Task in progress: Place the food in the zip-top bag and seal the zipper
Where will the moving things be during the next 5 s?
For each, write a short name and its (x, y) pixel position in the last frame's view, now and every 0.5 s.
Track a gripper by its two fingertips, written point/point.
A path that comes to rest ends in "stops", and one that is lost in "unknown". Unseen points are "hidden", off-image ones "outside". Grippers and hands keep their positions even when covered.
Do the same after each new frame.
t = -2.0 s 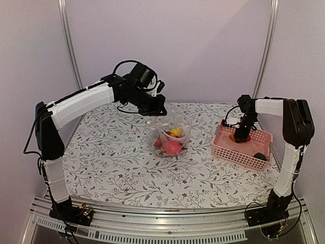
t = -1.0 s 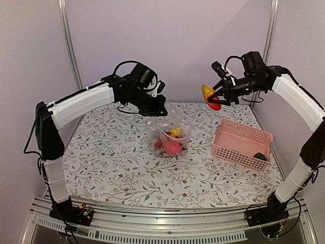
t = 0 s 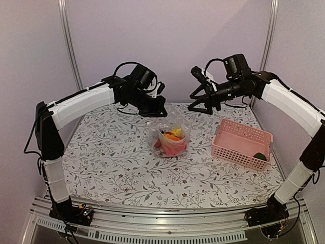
clear zip-top bag: (170, 133) (169, 134) (169, 134) (165, 132) (162, 133) (162, 132) (162, 133) (162, 133) stops
orange-red mango: (172, 138) (172, 139) (172, 139) (167, 136) (154, 144) (152, 144) (152, 145) (152, 146) stops
robot's left gripper: (166, 115)/(166, 115) (166, 116)/(166, 116) (165, 117)/(165, 117) (156, 113)/(157, 113) (154, 110)/(154, 110) (156, 111)/(156, 111) (156, 112)/(156, 112) (156, 113)/(156, 113) (156, 114)/(156, 114) stops
robot's right gripper: (189, 109)/(191, 98) (200, 129)/(202, 119) (178, 146)/(177, 140) (176, 127)/(176, 127) (180, 133)/(179, 124) (219, 129)/(221, 119) (250, 140)/(257, 135) (254, 151)/(263, 146) (255, 159)/(264, 154) (257, 149)/(262, 147) (253, 141)/(260, 138)

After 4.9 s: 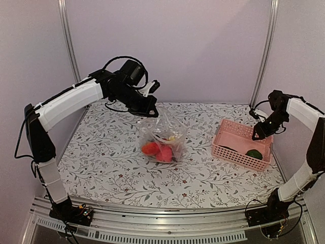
round green avocado: (254, 156) (253, 156) (253, 142) (230, 116) (192, 110) (168, 131) (169, 146) (169, 146) (168, 147) (167, 149) (167, 149)
robot's right gripper: (253, 139)/(260, 136) (252, 156)/(261, 152) (251, 152)/(257, 150) (233, 127)/(237, 122) (194, 122)/(194, 113) (172, 135)/(173, 121) (191, 121)/(195, 109) (227, 135)/(232, 127) (230, 146)/(235, 139) (228, 152)/(232, 146) (227, 154)/(229, 150)

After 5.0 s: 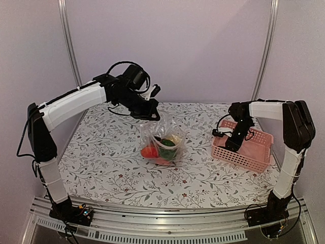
clear zip-top bag: (163, 140) (163, 140) (163, 140) (163, 140) (163, 140) (163, 136) (162, 135) (162, 135) (162, 135) (163, 134) (164, 132)
orange-red mango: (150, 152) (150, 152) (150, 152) (150, 152) (151, 152) (151, 147) (151, 145) (151, 144) (151, 144) (152, 143) (153, 140)
round green avocado: (167, 149) (167, 149) (167, 149) (168, 149) (168, 149) (169, 147) (169, 146) (169, 145) (169, 145) (170, 142) (172, 136)
green cucumber: (230, 152) (231, 144) (230, 135) (197, 118) (167, 104) (162, 116) (163, 120) (165, 121) (166, 121) (165, 118) (166, 113)
robot's left gripper: (159, 119)/(159, 119) (159, 119)/(159, 119) (159, 119)/(159, 119) (160, 119)/(160, 119) (160, 119)/(160, 119) (162, 116)/(162, 116) (158, 114)/(158, 114) (159, 113)/(159, 113) (159, 113)/(159, 113) (159, 114)/(159, 114) (152, 103)/(152, 103)
robot's right gripper: (227, 154)/(229, 150) (229, 144)/(231, 141) (227, 133)/(229, 130) (194, 114)/(195, 109) (167, 99)/(166, 94) (162, 114)/(160, 109) (162, 118)/(163, 113) (164, 122)/(165, 111) (169, 132)/(169, 120) (168, 145)/(167, 138) (169, 128)/(169, 128)

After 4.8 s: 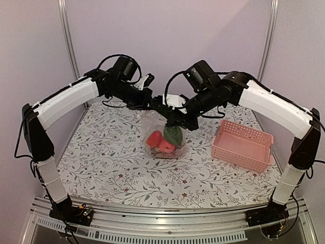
clear zip-top bag: (164, 133) (164, 132) (165, 126) (166, 126) (167, 127) (169, 132) (169, 133) stops
orange-red mango: (154, 139) (152, 140) (156, 138) (157, 140) (156, 140) (155, 144) (155, 145) (155, 145) (156, 146) (155, 141) (155, 142)
round green avocado: (173, 135) (170, 140) (173, 134) (176, 134) (178, 136) (181, 138) (181, 138) (181, 139) (183, 142) (182, 141) (181, 139)
green cucumber: (165, 112) (169, 115) (171, 112) (172, 113) (172, 119) (170, 128) (170, 129) (171, 130) (172, 131) (171, 129) (168, 130)
robot's left gripper: (156, 108)/(156, 108) (160, 104)/(160, 104) (154, 98)/(157, 99) (159, 97)/(159, 97) (157, 95)/(157, 95) (165, 94)/(169, 96) (128, 112)/(137, 120) (142, 121)/(147, 125) (151, 120)/(152, 121) (153, 117)/(153, 117) (150, 113)/(153, 116)
robot's right gripper: (167, 126)/(167, 125) (171, 134)/(171, 134) (176, 127)/(176, 127) (177, 126)/(177, 125) (187, 127)/(187, 127) (185, 123)/(185, 123) (184, 123)/(184, 123) (185, 125)/(185, 124) (180, 126)/(180, 119) (163, 128)/(164, 123) (161, 121)/(161, 121)

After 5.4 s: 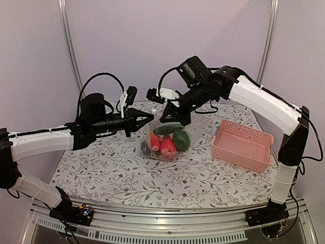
clear zip-top bag: (171, 134) (172, 135) (172, 135) (172, 135) (172, 135) (172, 135) (170, 136) (167, 136) (164, 136) (164, 135) (162, 134)
orange-red mango: (154, 142) (154, 143) (154, 143) (153, 143) (153, 143) (153, 143) (152, 143) (150, 144) (148, 144) (148, 143) (145, 141)
round green avocado: (181, 140) (181, 143) (181, 143) (180, 143) (180, 143) (181, 143) (179, 142) (176, 142) (175, 141) (174, 140) (171, 140)
green cucumber: (169, 130) (168, 131) (168, 131) (168, 132) (168, 132) (168, 131) (167, 131) (164, 131) (162, 131) stops
robot's left gripper: (153, 117)/(154, 117) (154, 119)/(154, 119) (153, 120)/(153, 120) (153, 120)/(153, 120) (153, 120)/(153, 120) (154, 118)/(155, 120) (154, 118)/(154, 118) (146, 115)/(146, 115) (143, 116)/(143, 116) (141, 115)/(141, 115) (139, 114)/(139, 114)
robot's right gripper: (161, 122)/(161, 121) (163, 116)/(164, 109) (158, 116)/(158, 106) (155, 120)/(155, 111) (154, 119)/(154, 115) (154, 118)/(154, 116) (155, 116)/(155, 114) (163, 114)/(163, 113) (182, 118)/(182, 117) (195, 121)/(195, 119) (198, 122)/(199, 121)

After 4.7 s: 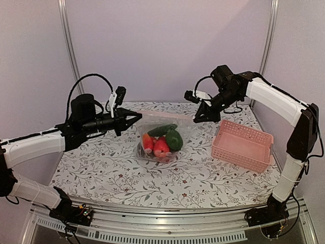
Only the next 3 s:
clear zip-top bag: (164, 135) (161, 133) (161, 135) (161, 134) (162, 130) (170, 126) (162, 158)
orange-red mango: (148, 143) (144, 140) (143, 140) (143, 139) (144, 132) (157, 127) (152, 149)
round green avocado: (174, 140) (169, 140) (168, 144) (168, 143) (165, 140) (177, 134) (169, 145)
green cucumber: (162, 130) (160, 129) (161, 131) (161, 130) (163, 128) (172, 122) (165, 162)
robot's left gripper: (141, 115)/(141, 115) (137, 112)/(137, 112) (141, 113)/(141, 113) (142, 113)/(142, 113) (147, 101)/(147, 101) (152, 95)/(152, 95) (129, 113)/(134, 118)
robot's right gripper: (196, 121)/(196, 120) (203, 124)/(203, 122) (201, 122)/(201, 116) (183, 130)/(184, 120) (177, 125)/(177, 123) (184, 104)/(184, 104) (187, 172)/(184, 161)

